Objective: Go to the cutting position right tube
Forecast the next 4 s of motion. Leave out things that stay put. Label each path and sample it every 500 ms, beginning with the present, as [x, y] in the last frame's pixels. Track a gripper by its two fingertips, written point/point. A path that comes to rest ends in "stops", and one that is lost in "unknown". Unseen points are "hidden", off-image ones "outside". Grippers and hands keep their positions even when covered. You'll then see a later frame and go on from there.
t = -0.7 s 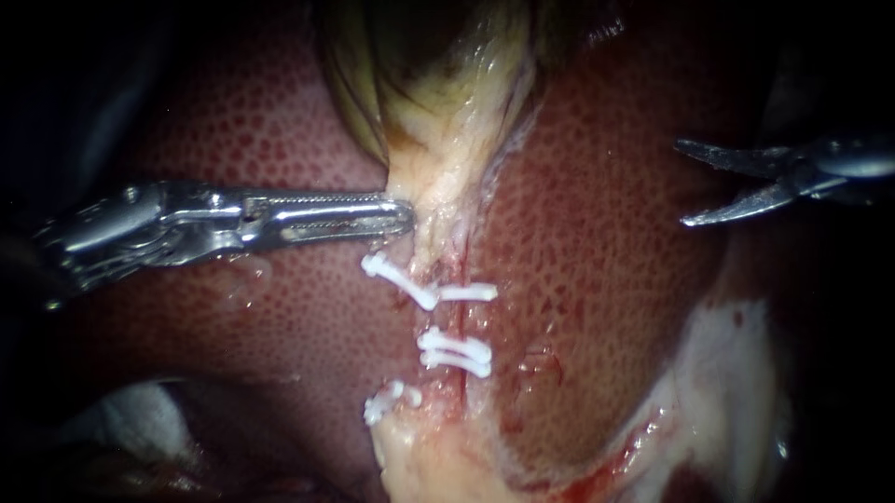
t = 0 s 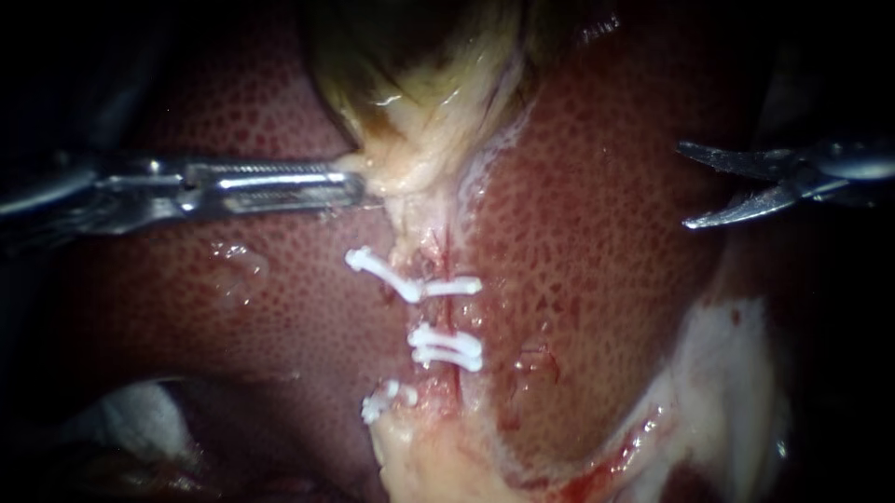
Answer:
green gallbladder with fatty neck: [420, 89] [413, 87] [407, 84] stops
thin tube with white clips: [447, 317] [438, 316] [428, 314] [418, 313] [417, 314] [416, 315] [413, 317] [408, 319] [406, 320]
left gripper: [362, 182]/[362, 194] [343, 170]/[343, 183] [323, 157]/[324, 171] [303, 145]/[305, 159] [305, 147]/[306, 161] [306, 149]/[307, 163] [308, 149]/[309, 163] stops
right gripper: [677, 147]/[684, 225] [617, 184]/[621, 260] [558, 222]/[558, 295] [498, 260]/[495, 330] [462, 278]/[460, 345] [427, 296]/[424, 360] [395, 307]/[393, 368] [370, 305]/[369, 366] [355, 305]/[355, 365]

